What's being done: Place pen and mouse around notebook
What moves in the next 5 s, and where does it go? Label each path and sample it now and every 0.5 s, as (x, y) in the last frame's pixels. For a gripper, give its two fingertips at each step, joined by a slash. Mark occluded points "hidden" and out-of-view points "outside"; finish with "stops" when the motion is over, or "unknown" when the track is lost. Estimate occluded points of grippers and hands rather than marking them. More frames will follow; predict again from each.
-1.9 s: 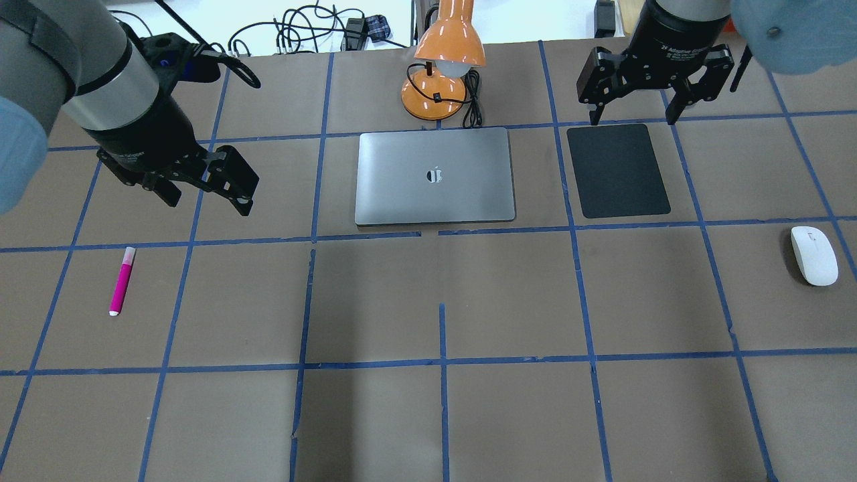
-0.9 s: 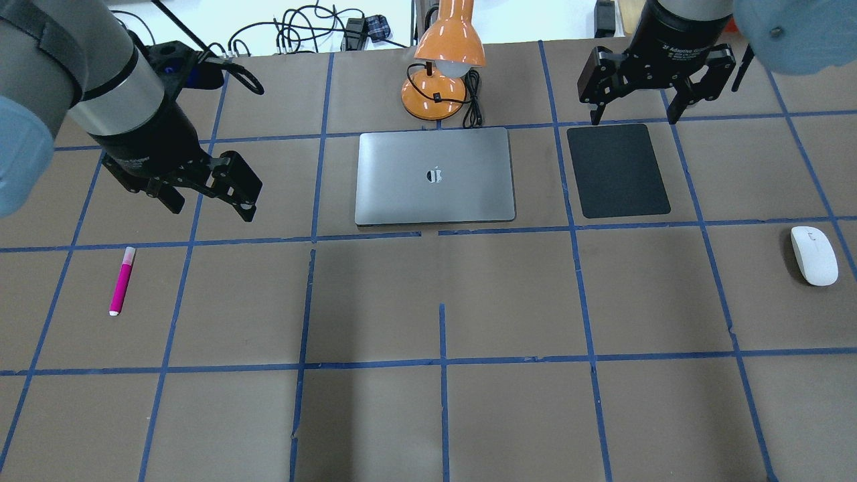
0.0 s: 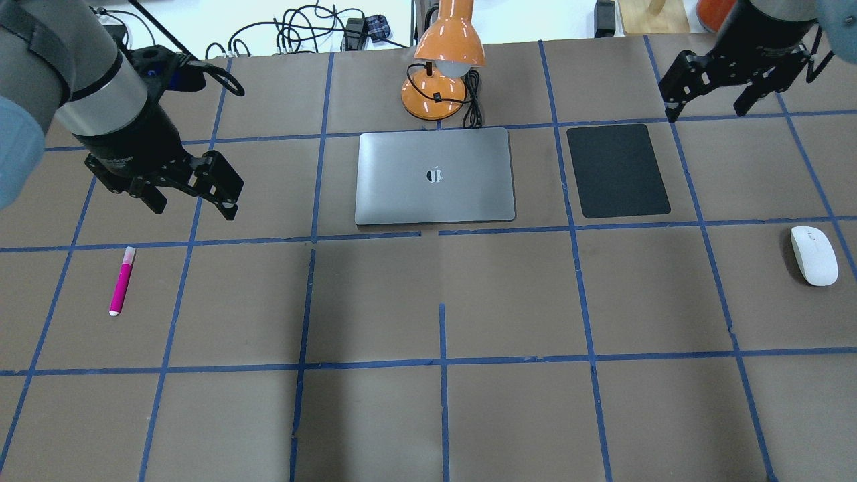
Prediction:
pink marker pen: (122, 281) (122, 281) (122, 281) (122, 281) (122, 281) (122, 281) (122, 281) (124, 281) (125, 276) (148, 248) (216, 222)
white computer mouse: (813, 256) (813, 256) (813, 256) (813, 256) (813, 256) (813, 256) (816, 255) (799, 214) (745, 162) (645, 139) (613, 151)
robot's left gripper: (164, 209)/(229, 214) (89, 225)/(152, 217) (76, 242)/(129, 237) (81, 249)/(128, 249) (92, 263)/(135, 262) (106, 273)/(141, 272) (111, 275)/(143, 274) (121, 275)/(134, 275) (123, 273)/(131, 273) (138, 238)/(147, 237) (210, 213)/(218, 210)
robot's right gripper: (676, 118)/(739, 113) (774, 139)/(830, 132) (799, 190)/(849, 186) (785, 220)/(832, 218) (793, 244)/(842, 245) (792, 257)/(842, 257) (799, 260)/(832, 259) (806, 234)/(840, 232) (726, 160)/(759, 157) (617, 141)/(646, 142) (594, 154)/(623, 154)

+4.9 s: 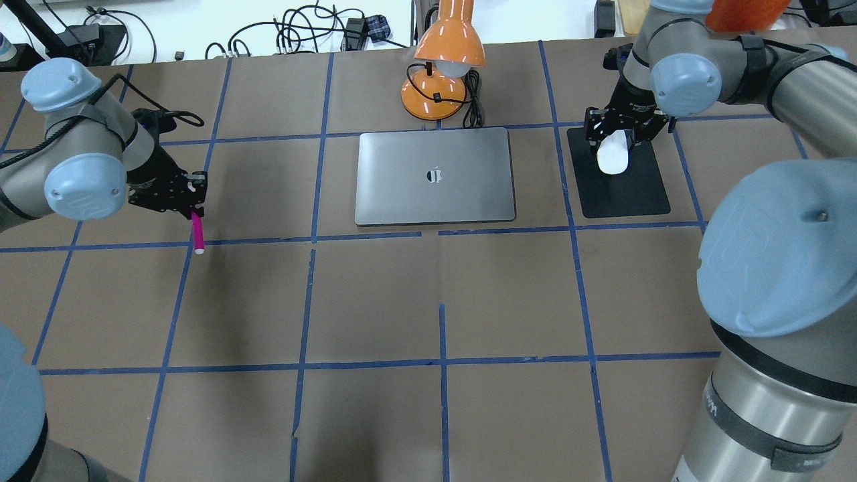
pink marker pen: (197, 221) (275, 225) (349, 231) (391, 250) (433, 269) (439, 271) stops
white computer mouse: (612, 149) (615, 158) (617, 167) stops
robot's left gripper: (191, 216)/(200, 214) (270, 213)/(278, 209) (343, 230)/(350, 224) (388, 249)/(394, 242) (421, 270)/(425, 263) (431, 274)/(434, 266) (434, 278)/(435, 270) (434, 280)/(436, 269) (428, 270)/(439, 234) (384, 234)/(419, 202) (329, 207)/(376, 189)
robot's right gripper: (595, 152)/(624, 153) (599, 162)/(629, 162) (601, 172)/(631, 172) (602, 144)/(649, 143) (615, 98)/(671, 96) (620, 114)/(686, 113) (621, 152)/(691, 148) (612, 117)/(681, 110) (599, 129)/(665, 122) (595, 124)/(661, 117) (594, 120)/(661, 113)

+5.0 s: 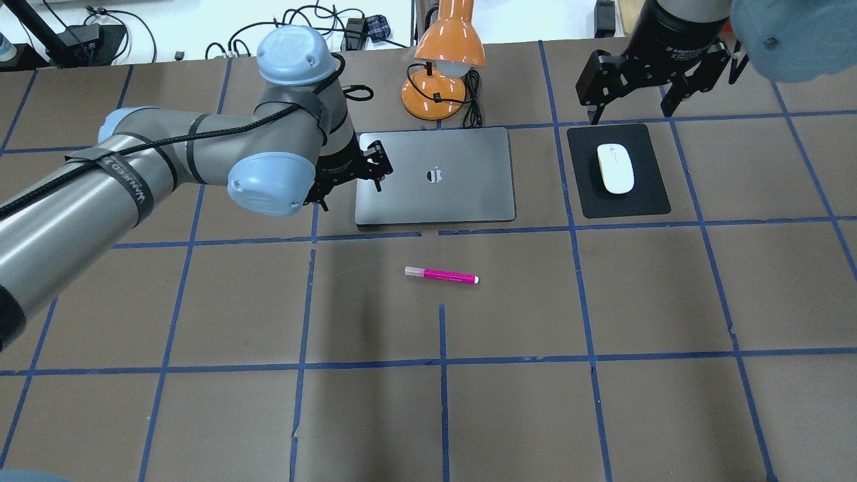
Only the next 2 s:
robot's left gripper: (327, 207)/(375, 189) (251, 172)/(307, 165) (199, 180)/(262, 178) (179, 175)/(242, 177) (180, 172)/(242, 174)

